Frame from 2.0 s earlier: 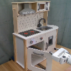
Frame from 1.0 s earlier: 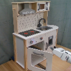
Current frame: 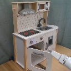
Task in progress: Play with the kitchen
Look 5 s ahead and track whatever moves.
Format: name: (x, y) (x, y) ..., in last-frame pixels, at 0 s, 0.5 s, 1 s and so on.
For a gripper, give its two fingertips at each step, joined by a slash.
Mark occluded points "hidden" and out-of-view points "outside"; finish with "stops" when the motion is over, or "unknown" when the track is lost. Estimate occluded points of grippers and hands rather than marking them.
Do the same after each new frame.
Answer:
white oven door with window: (39, 61) (39, 61) (39, 61) (39, 61) (39, 61) (39, 61) (39, 61) (39, 61) (39, 61) (39, 61) (40, 59)
gripper: (49, 50)/(50, 51) (47, 52)/(48, 53) (45, 53)/(46, 56) (45, 55)/(45, 59) (45, 57)/(44, 62) (45, 59)/(44, 64) (45, 59)/(43, 65) (44, 59)/(42, 65) (44, 59)/(42, 66) (46, 59)/(44, 65) (47, 56)/(46, 62)

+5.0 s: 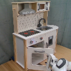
white oven door with window: (40, 59) (40, 58) (39, 56) (38, 55) (36, 54) stops
gripper: (47, 56)/(46, 62) (47, 52)/(45, 58) (46, 50)/(45, 55) (44, 48)/(43, 53) (42, 45)/(42, 50) (43, 43)/(42, 48) (45, 42)/(44, 47) (46, 40)/(45, 46) (47, 38)/(46, 43) (48, 34)/(47, 40) (49, 30)/(48, 36)

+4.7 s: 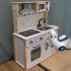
gripper: (48, 33)/(48, 39) (49, 29)/(49, 35) (51, 25)/(50, 31) (52, 22)/(51, 28) (52, 20)/(52, 26) (52, 19)/(52, 26) (53, 20)/(53, 26) (53, 17)/(53, 24) (51, 17)/(50, 22) (49, 17)/(48, 23) (46, 18)/(45, 23)

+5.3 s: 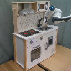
small silver pot: (44, 30) (44, 30) (44, 30) (44, 30) (44, 30) (44, 30) (44, 30) (45, 29) (45, 27) (45, 25) (43, 25)
gripper: (45, 19)/(44, 23) (45, 21)/(43, 25) (46, 22)/(46, 26) (47, 24)/(47, 27) (46, 26)/(45, 29) (44, 28)/(44, 31) (44, 30)/(44, 30) (45, 31)/(45, 31) (45, 29)/(45, 29) (45, 26)/(45, 26) (43, 26)/(43, 26)

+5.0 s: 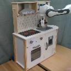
small silver pot: (43, 25) (41, 26) (38, 27) (36, 27) (34, 28) (32, 29) (31, 30) (29, 31) (28, 31) (27, 31) (26, 31)
gripper: (43, 26)/(43, 26) (40, 28)/(40, 28) (38, 29)/(38, 29) (36, 29)/(36, 29) (35, 29)/(35, 29) (33, 30)/(33, 30) (32, 30)/(32, 30) (30, 32)/(30, 32) (28, 33)/(28, 33) (27, 33)/(27, 33) (26, 33)/(26, 33)

